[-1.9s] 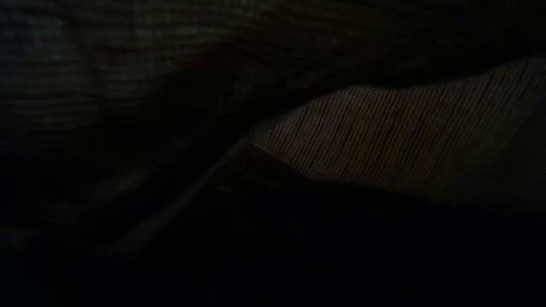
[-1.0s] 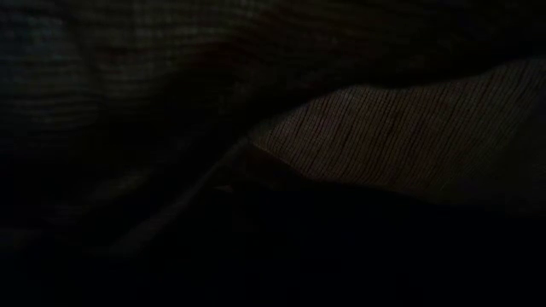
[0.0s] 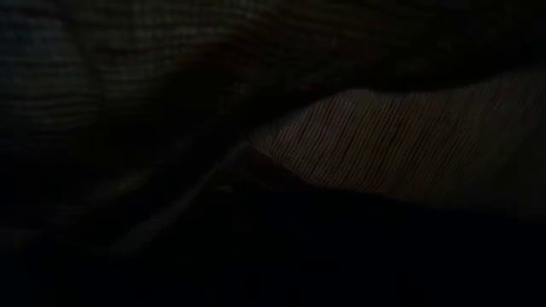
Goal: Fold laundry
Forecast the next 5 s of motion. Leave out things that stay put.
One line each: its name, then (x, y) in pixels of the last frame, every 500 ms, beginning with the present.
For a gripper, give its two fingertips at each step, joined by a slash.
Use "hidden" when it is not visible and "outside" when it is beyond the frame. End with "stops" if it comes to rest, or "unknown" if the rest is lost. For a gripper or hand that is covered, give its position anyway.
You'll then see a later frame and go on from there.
pink striped cloth: (274, 104) (274, 103) (275, 102) (275, 102) (275, 107) (277, 119) stops
robot's left gripper: (133, 106)/(133, 106) (142, 97)/(142, 97) (116, 117)/(116, 117) (145, 152)/(145, 152) (71, 199)/(71, 199) (43, 156)/(43, 156) (143, 137)/(143, 137) (210, 119)/(214, 118) (207, 152)/(213, 151) (201, 194)/(203, 195) (198, 191)/(199, 191)
robot's right gripper: (459, 139)/(459, 139) (510, 125)/(510, 125) (517, 125)/(517, 125) (517, 125)/(517, 125) (517, 125)/(517, 125) (517, 125)/(517, 125) (517, 125)/(517, 125) (517, 125)/(517, 125) (517, 125)/(517, 125) (517, 125)/(517, 125) (505, 128)/(505, 127)

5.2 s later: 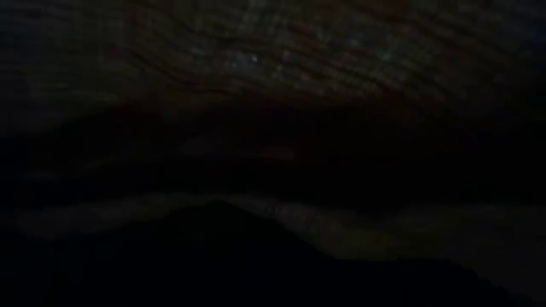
pink striped cloth: (277, 119) (277, 119) (277, 119) (277, 119) (277, 119) (277, 119) (277, 119) (276, 121) (270, 112) (263, 101) (256, 90)
robot's left gripper: (203, 190)/(203, 190) (210, 177)/(210, 177) (223, 160)/(223, 159) (150, 60)/(149, 56) outside outside outside outside outside outside outside
robot's right gripper: (505, 127)/(505, 127) (503, 126)/(505, 122) (505, 127)/(506, 122) (506, 128)/(507, 124) (501, 131)/(502, 129) (488, 132)/(492, 132) (488, 132)/(492, 132) (488, 132)/(492, 132) (488, 132)/(492, 132) (483, 132)/(486, 132) (452, 106)/(455, 108)

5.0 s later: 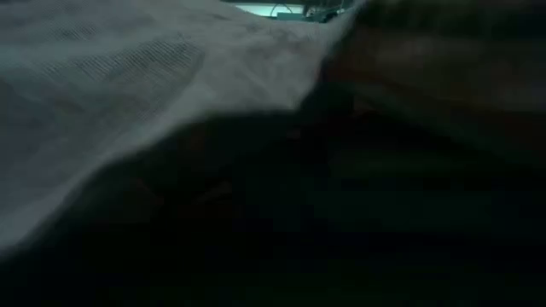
pink striped cloth: (256, 90) (264, 107) (264, 114) (264, 115) (264, 115) (264, 115) (264, 115) (264, 115) (264, 115) (264, 114) (261, 111)
robot's left gripper: outside (184, 61)/(184, 61) (169, 99)/(169, 99) (170, 98)/(170, 98) (173, 96)/(173, 96) (173, 96)/(173, 96) (173, 96)/(173, 96) (173, 96)/(173, 96) (172, 97)/(172, 97) (167, 91)/(167, 91) (151, 57)/(151, 57)
robot's right gripper: (452, 106)/(455, 108) (444, 67)/(438, 76) outside outside outside outside outside outside outside outside outside

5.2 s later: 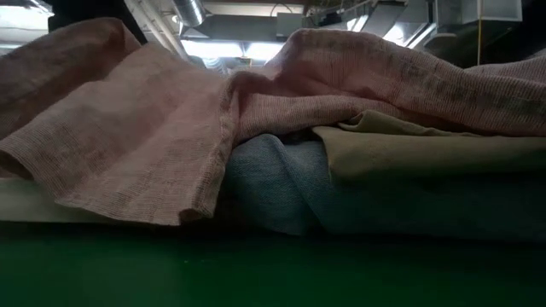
pink striped cloth: (260, 109) (260, 122) (260, 134) (260, 136) (260, 140) (260, 145) stops
robot's left gripper: (149, 52)/(149, 52) (134, 82)/(134, 82) (140, 116)/(140, 116) (135, 123)/(135, 123) (123, 123)/(126, 124) (121, 124)/(129, 124) (170, 107)/(174, 103) (187, 83)/(189, 79) (201, 112)/(204, 108) (198, 153)/(201, 152) (183, 167)/(186, 167)

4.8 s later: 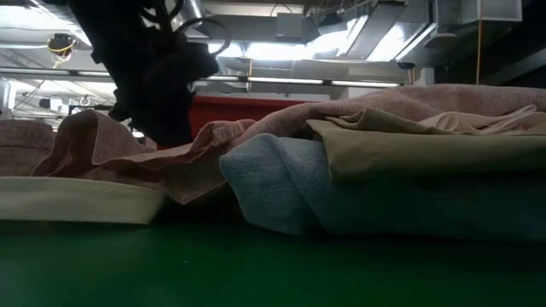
robot's left gripper: (192, 162)/(195, 161) (176, 172)/(179, 172) (167, 174)/(169, 174) (172, 157)/(174, 157) (172, 124)/(172, 124) (167, 122)/(168, 122) (164, 124)/(168, 121) (152, 127)/(157, 123) (126, 133)/(128, 134) (120, 133)/(121, 136) (114, 139)/(114, 142)
robot's right gripper: outside outside outside outside outside outside outside outside outside (372, 45)/(358, 50) (326, 99)/(316, 100)

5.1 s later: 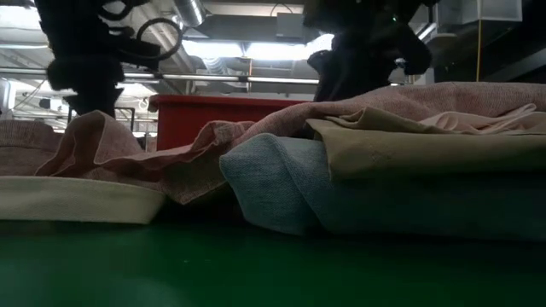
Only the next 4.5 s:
robot's left gripper: (114, 145)/(114, 148) (132, 148)/(133, 148) (115, 146)/(115, 146) (107, 147)/(107, 147) (104, 144)/(107, 149) (119, 118)/(124, 122) (151, 133)/(154, 135) (163, 153)/(166, 154) (162, 152)/(167, 153) (159, 175)/(168, 177)
robot's right gripper: (326, 110)/(314, 110) (312, 128)/(302, 125) (301, 131)/(300, 131) (305, 132)/(304, 131) (307, 134)/(305, 128) (311, 92)/(308, 87) (356, 54)/(349, 52) (398, 61)/(396, 62) (405, 88)/(402, 89) (404, 87)/(401, 89)

